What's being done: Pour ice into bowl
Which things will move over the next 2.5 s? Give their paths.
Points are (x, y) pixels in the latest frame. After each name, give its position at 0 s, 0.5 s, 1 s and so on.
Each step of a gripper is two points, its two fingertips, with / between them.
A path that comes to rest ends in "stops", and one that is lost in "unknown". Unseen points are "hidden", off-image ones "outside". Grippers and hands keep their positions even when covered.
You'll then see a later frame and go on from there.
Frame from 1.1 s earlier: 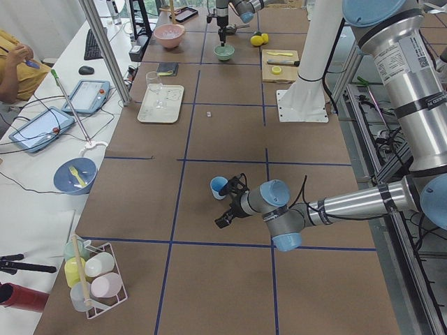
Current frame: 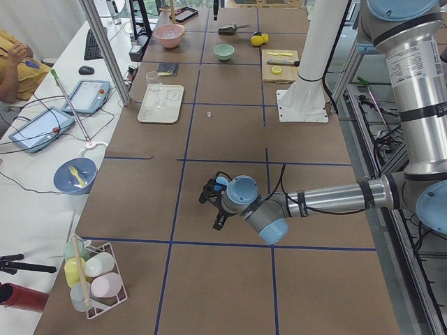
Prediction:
robot's left gripper: (217, 223)/(227, 203) (206, 226)/(217, 206) (185, 232)/(198, 211) (186, 237)/(197, 214) (193, 244)/(205, 220) (194, 245)/(205, 222)
robot's right gripper: (217, 20)/(217, 15) (219, 10)/(219, 4) stops

